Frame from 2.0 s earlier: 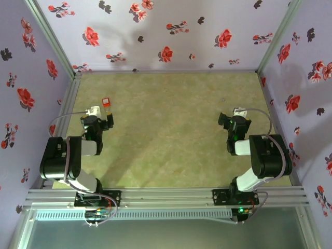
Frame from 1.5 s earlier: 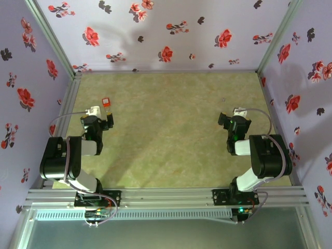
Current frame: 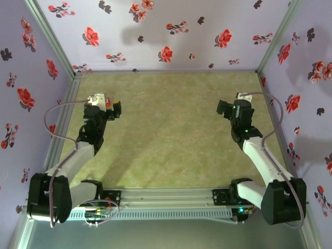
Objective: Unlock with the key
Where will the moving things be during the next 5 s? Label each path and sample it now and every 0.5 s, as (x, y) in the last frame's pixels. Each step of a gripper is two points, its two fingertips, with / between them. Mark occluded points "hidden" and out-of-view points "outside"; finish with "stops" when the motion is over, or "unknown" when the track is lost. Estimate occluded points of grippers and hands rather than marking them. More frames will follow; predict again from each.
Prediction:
small silver key: hidden (249, 145) (249, 145) (249, 145) (249, 145) hidden hidden (232, 140) stops
robot's left gripper: (96, 101)/(116, 101) (115, 104)/(133, 104) (121, 108)/(138, 108) (122, 109)/(138, 109) (122, 109)/(138, 109) (126, 110)/(142, 111) (145, 113)/(159, 115) (157, 118)/(171, 121) (160, 118)/(174, 121) stops
robot's right gripper: (225, 102)/(244, 108) (232, 118)/(249, 127) (242, 134)/(256, 143) (246, 140)/(254, 147) (244, 141)/(250, 146) (246, 142)/(246, 142) (230, 142)/(230, 142) (230, 135)/(235, 139) (232, 137)/(236, 138) (233, 139)/(236, 140) (234, 140)/(235, 140)

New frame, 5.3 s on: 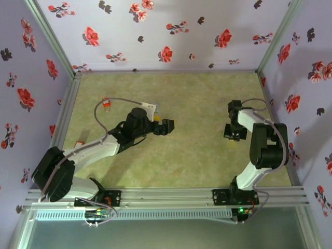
robot's right gripper: (234, 140)/(234, 140) (233, 135)/(237, 136) (234, 139)/(240, 140) (235, 137)/(239, 138) (233, 135)/(238, 137) (232, 139)/(236, 140) (234, 140)/(235, 141) (235, 141)/(235, 141) (232, 135)/(232, 135) (232, 137)/(241, 139) (236, 136)/(240, 137)

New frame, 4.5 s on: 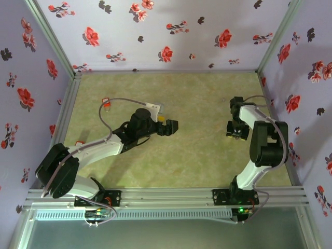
small silver key: (236, 137) (236, 137) (235, 137) (234, 137) (234, 137) hidden hidden (195, 103) (185, 106) (180, 108) (180, 108)
robot's left gripper: (165, 119)/(178, 122) (165, 119)/(178, 122) (165, 119)/(178, 122) (165, 119)/(178, 122) (165, 119)/(178, 122) (165, 119)/(178, 122) (175, 115)/(186, 112) (185, 119)/(190, 107) (186, 116)/(186, 102) (183, 110)/(182, 98) (180, 107)/(179, 101)
robot's right gripper: (232, 137)/(241, 139) (236, 136)/(240, 137) (233, 136)/(239, 137) (232, 136)/(235, 137) (234, 138)/(234, 138) (232, 133)/(232, 133) (218, 116)/(218, 116) (196, 101)/(196, 101) (187, 106)/(187, 106) (183, 109)/(183, 109) (182, 111)/(182, 111)

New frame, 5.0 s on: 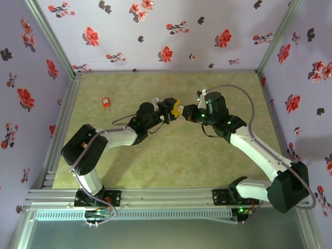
small silver key: (180, 108) (179, 109) (169, 108) (168, 106) (168, 105) (169, 106) (168, 105) (174, 110) (181, 120) stops
robot's left gripper: (180, 107)/(180, 101) (178, 103)/(178, 103) (169, 99)/(169, 99) (166, 97)/(166, 97) (166, 92)/(167, 92) (168, 93)/(168, 93) (167, 93)/(167, 93) (112, 87)/(126, 78) (97, 98)/(110, 95) (101, 102)/(111, 100) (102, 105)/(111, 103)
robot's right gripper: (182, 111)/(182, 111) (182, 113)/(182, 113) (180, 111)/(187, 114) (173, 102)/(176, 107) (168, 105)/(169, 108) (168, 105)/(168, 106) (167, 106)/(167, 106) (179, 110)/(179, 110) (183, 122)/(183, 122) (181, 123)/(181, 124) (181, 124)/(181, 124)

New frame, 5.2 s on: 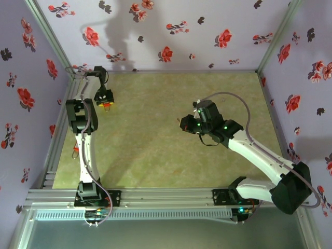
small silver key: (179, 121) (184, 122) (191, 118) (181, 125) (180, 125) (179, 125) (179, 127) (180, 129) (181, 132) (184, 128) (188, 120)
red padlock: (106, 104) (115, 104) (155, 105) (170, 117) (171, 119) (173, 120) (173, 123) (174, 127) (174, 130) (177, 127) (181, 120)
robot's left gripper: (103, 105)/(110, 103) (106, 105)/(112, 104) (154, 101)/(156, 109) (171, 115)/(170, 123) (173, 117)/(172, 125) (174, 118)/(173, 126) (174, 119)/(173, 127) (174, 121)/(174, 128) (178, 128)/(177, 136) (179, 125)/(180, 133) (181, 115)/(183, 121)
robot's right gripper: (181, 124)/(181, 124) (188, 123)/(189, 123) (194, 120)/(194, 120) (184, 126)/(184, 126) (183, 126)/(183, 126) (182, 127)/(182, 127) (181, 128)/(181, 128) (183, 125)/(183, 125) (182, 131)/(182, 131) (184, 127)/(184, 127) (187, 120)/(187, 120)

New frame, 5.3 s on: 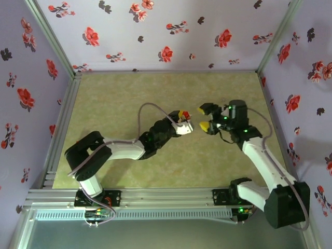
small silver key: (190, 116) (180, 87) (177, 88) hidden hidden hidden hidden hidden hidden (184, 152) (184, 152)
red padlock: (184, 115) (180, 93) (178, 96) (176, 114) (174, 133) (172, 149) (170, 148) hidden hidden (180, 147) (183, 145)
robot's left gripper: (183, 112)/(186, 117) (177, 87)/(184, 88) (178, 98)/(184, 99) (165, 115)/(171, 118) (174, 133)/(178, 138) (161, 139)/(172, 154) (116, 121)/(134, 123) (110, 124)/(129, 123) (109, 123)/(128, 123) (108, 122)/(128, 121) (108, 119)/(128, 119)
robot's right gripper: (198, 109)/(200, 122) (197, 113)/(206, 119) (190, 115)/(201, 117) (199, 122)/(213, 124) (205, 125)/(221, 129) (202, 125)/(218, 130) (173, 154)/(183, 142) (172, 156)/(174, 140) (173, 150)/(174, 145) (179, 143)/(184, 141) (177, 138)/(190, 139)

